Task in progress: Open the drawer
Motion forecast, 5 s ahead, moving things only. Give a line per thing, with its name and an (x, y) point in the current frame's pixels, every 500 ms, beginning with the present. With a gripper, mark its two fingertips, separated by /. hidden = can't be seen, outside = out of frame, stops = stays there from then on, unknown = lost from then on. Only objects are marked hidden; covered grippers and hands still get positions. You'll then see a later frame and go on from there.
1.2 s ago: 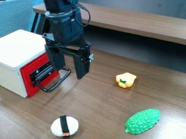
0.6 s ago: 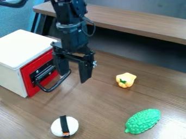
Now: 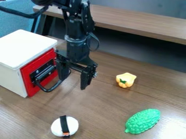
wooden drawer with red front and black handle: (30, 68) (30, 68) (30, 68) (30, 68) (30, 68) (32, 68) (41, 72) (52, 76) (58, 79) stops
black robot gripper: (63, 80)/(83, 89) (58, 78)/(76, 88) (51, 80)/(69, 90) (47, 85)/(65, 94) (52, 91)/(68, 99) (59, 94)/(74, 101) (71, 97)/(85, 107) (84, 103)/(99, 114) (91, 108)/(105, 120) (83, 99)/(100, 110) (75, 84)/(94, 94)

